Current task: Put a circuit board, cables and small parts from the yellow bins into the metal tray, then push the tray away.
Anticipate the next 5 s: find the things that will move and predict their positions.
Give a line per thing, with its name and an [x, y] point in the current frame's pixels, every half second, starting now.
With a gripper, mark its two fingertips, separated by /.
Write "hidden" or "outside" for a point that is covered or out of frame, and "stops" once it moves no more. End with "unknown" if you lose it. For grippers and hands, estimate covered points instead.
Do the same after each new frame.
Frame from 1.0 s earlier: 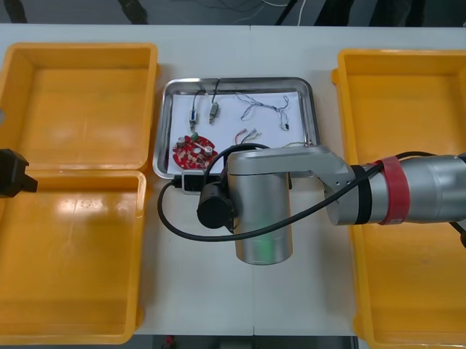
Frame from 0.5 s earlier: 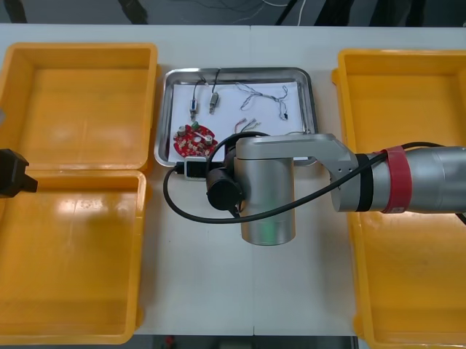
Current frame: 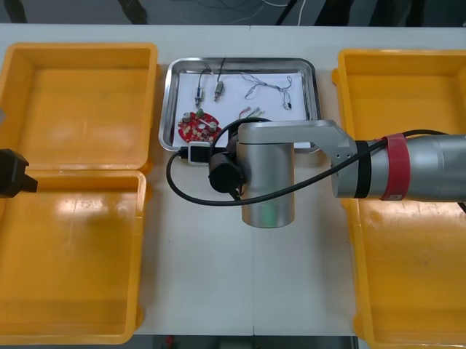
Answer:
metal tray: [240, 105] [240, 97] [239, 90] stops
round red circuit board: [199, 127] [198, 119] [198, 111] stops
small blue and silver solenoid: [199, 93] [199, 85] [199, 78] stops
small grey solenoid: [219, 87] [220, 80] [220, 73] stops
thin blue-white cable: [268, 88] [268, 82] [269, 76] [268, 73] stops
multicolored wire harness: [272, 124] [271, 117] [270, 111] stops
robot's right gripper: [238, 151]/[238, 146] [238, 141]/[238, 136] [236, 133]/[236, 129] [236, 134]/[237, 125] [237, 140]/[239, 119] [246, 151]/[248, 128] [268, 155]/[278, 132] [293, 143]/[311, 125] [362, 138]/[385, 128] [429, 146]/[455, 141] [451, 174]/outside

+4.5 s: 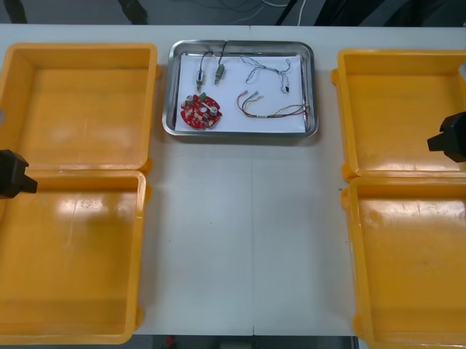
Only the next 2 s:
robot's right gripper: [429, 146]/[455, 141] [451, 174]/outside [460, 185]/outside [460, 185]/outside [465, 189]/outside

